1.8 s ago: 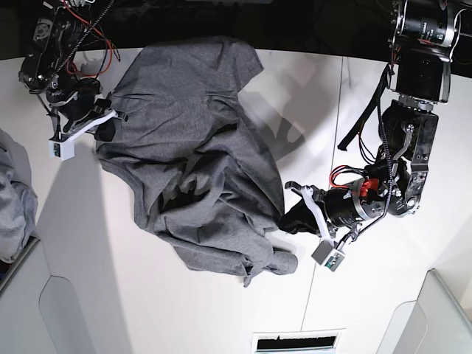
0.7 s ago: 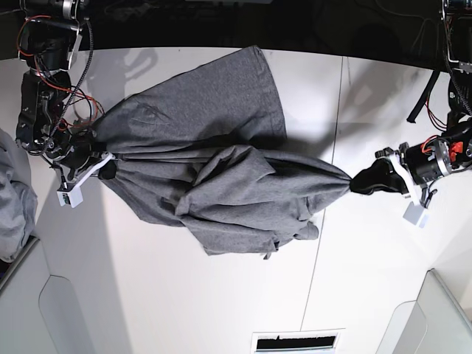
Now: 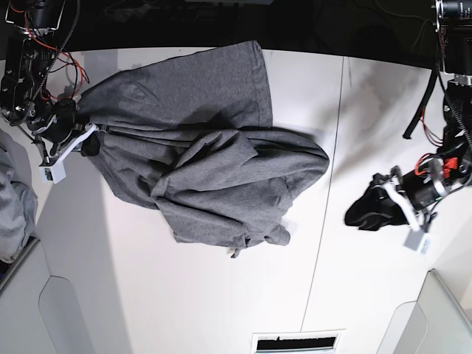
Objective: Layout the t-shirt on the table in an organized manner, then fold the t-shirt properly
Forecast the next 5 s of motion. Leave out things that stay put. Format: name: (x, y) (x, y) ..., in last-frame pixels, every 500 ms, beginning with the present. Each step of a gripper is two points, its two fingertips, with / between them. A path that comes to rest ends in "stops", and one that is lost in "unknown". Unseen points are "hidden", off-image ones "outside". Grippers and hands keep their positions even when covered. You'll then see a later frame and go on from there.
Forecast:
grey t-shirt: (207, 148) (207, 148) (210, 154) (212, 159) (213, 163) (207, 162) (207, 162) (207, 162) (209, 162) (209, 162) (229, 156)
robot's left gripper: (357, 224)/(342, 217) (262, 230)/(245, 215) (261, 231)/(260, 230) (327, 298)/(326, 297) (342, 294)/(329, 287) (361, 245)/(348, 239) (358, 224)/(345, 218) (347, 227)/(336, 220) (256, 149)/(247, 137) (247, 123)/(237, 114) (312, 137)/(302, 129)
robot's right gripper: (96, 157)/(96, 157) (135, 171)/(134, 171) (136, 155)/(135, 155) (113, 142)/(112, 142) (113, 143)/(113, 143) (112, 175)/(112, 175) (126, 159)/(124, 159) (139, 173)/(139, 173) (115, 224)/(104, 222) (147, 204)/(147, 204) (105, 204)/(105, 204)

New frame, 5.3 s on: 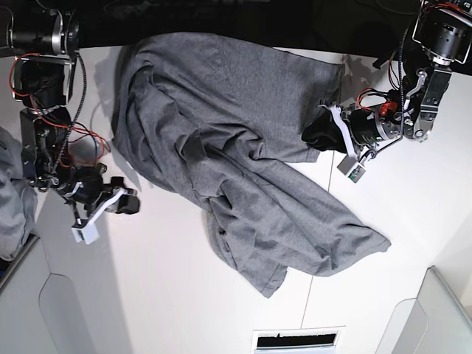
grey t-shirt: (240, 152) (244, 153) (254, 155) (260, 152) (260, 148) (258, 148) (251, 148) (255, 150) (259, 152) (255, 153) (243, 154)
robot's left gripper: (314, 137)/(304, 129) (318, 139)/(308, 131) (346, 144)/(336, 136) (359, 135)/(350, 127) (363, 162)/(353, 154) (352, 133)/(342, 126) (355, 119)/(346, 114) (395, 131)/(386, 128) (400, 185)/(390, 181) (299, 154)/(288, 147) (323, 151)/(313, 145)
robot's right gripper: (142, 217)/(133, 216) (185, 198)/(182, 199) (145, 197)/(144, 197) (115, 199)/(115, 199) (167, 221)/(167, 221) (168, 195)/(167, 195) (136, 170)/(136, 170) (95, 164)/(95, 164) (136, 195)/(136, 195) (146, 189)/(146, 189) (98, 163)/(98, 163)

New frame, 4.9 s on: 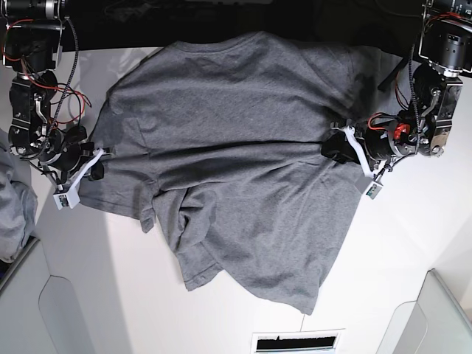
grey t-shirt: (243, 155) (244, 153) (244, 150) (245, 150) (247, 153) (246, 155) (231, 155) (217, 154) (212, 158) (222, 165) (232, 167)
robot's left gripper: (327, 154)/(317, 149) (328, 207)/(318, 200) (338, 215)/(327, 212) (350, 197)/(338, 195) (345, 251)/(334, 248) (336, 204)/(325, 200) (335, 169)/(327, 169) (338, 243)/(328, 240) (301, 221)/(294, 217) (375, 206)/(374, 205) (336, 176)/(331, 175)
robot's right gripper: (104, 171)/(103, 171) (92, 197)/(92, 197) (160, 207)/(159, 207) (140, 199)/(140, 199) (137, 169)/(137, 169) (160, 139)/(160, 139) (99, 161)/(98, 161) (152, 176)/(152, 176) (183, 109)/(183, 109) (144, 113)/(144, 113) (121, 149)/(121, 149)

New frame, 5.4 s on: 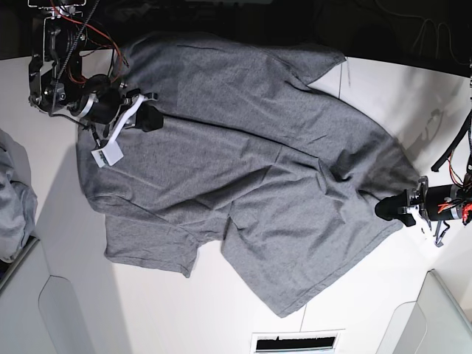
grey t-shirt: (240, 168) (239, 167) (239, 165) (233, 164) (235, 164) (254, 167) (274, 169) (275, 169) (272, 169) (252, 170) (238, 171)
robot's left gripper: (378, 209)/(372, 210) (390, 170)/(383, 169) (396, 149)/(389, 147) (366, 125)/(361, 126) (388, 236)/(384, 237) (308, 197)/(307, 197) (370, 195)/(369, 194) (356, 198)/(352, 197) (367, 219)/(360, 217) (391, 208)/(384, 206) (389, 189)/(383, 187)
robot's right gripper: (158, 134)/(157, 134) (154, 96)/(154, 96) (114, 140)/(114, 140) (101, 194)/(101, 194) (115, 206)/(115, 206) (129, 189)/(129, 189) (133, 159)/(133, 159) (163, 167)/(163, 167) (184, 150)/(183, 150) (115, 178)/(115, 178) (120, 193)/(120, 193)

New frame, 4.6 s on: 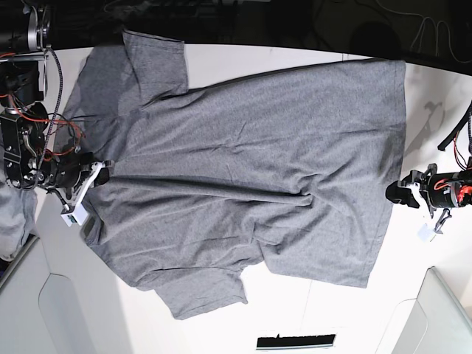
grey t-shirt: (242, 171) (238, 172) (237, 172) (235, 172) stops
robot's left gripper: (389, 200)/(383, 198) (387, 175)/(381, 173) (406, 137)/(400, 136) (399, 140)/(392, 139) (409, 157)/(403, 156) (405, 134)/(396, 133) (401, 103)/(392, 102) (424, 109)/(415, 110) (408, 84)/(400, 85) (396, 93)/(395, 93) (401, 107)/(400, 107)
robot's right gripper: (109, 185)/(109, 185) (124, 185)/(124, 185) (96, 146)/(96, 146) (97, 142)/(97, 142) (71, 127)/(71, 127) (73, 89)/(60, 88) (105, 87)/(92, 87) (113, 87)/(104, 86) (113, 87)/(104, 86) (110, 82)/(110, 82) (97, 87)/(96, 87)

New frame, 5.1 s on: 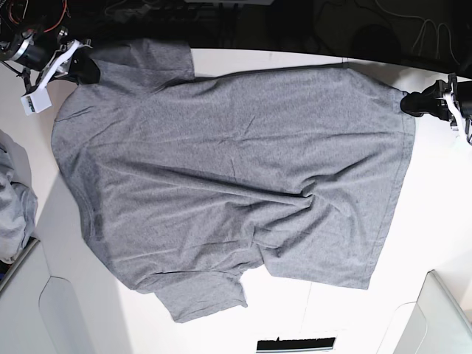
grey t-shirt: (232, 172) (227, 184) (230, 196) (234, 208) (235, 213) (235, 213) (235, 213) (235, 212) (233, 194) (232, 170) (232, 153)
robot's left gripper: (402, 106)/(401, 106) (426, 140)/(425, 140) (413, 164)/(412, 164) (405, 181)/(403, 181) (414, 185)/(402, 185) (409, 176)/(395, 178) (414, 166)/(397, 169) (390, 168)/(387, 169) (403, 159)/(401, 159) (411, 123)/(409, 123) (410, 117)/(407, 116)
robot's right gripper: (94, 84)/(93, 85) (79, 120)/(79, 120) (96, 189)/(96, 189) (115, 221)/(114, 221) (94, 226)/(76, 223) (71, 175)/(53, 167) (73, 170)/(57, 161) (95, 189)/(85, 183) (87, 163)/(86, 163) (79, 102)/(78, 102) (78, 83)/(77, 83)

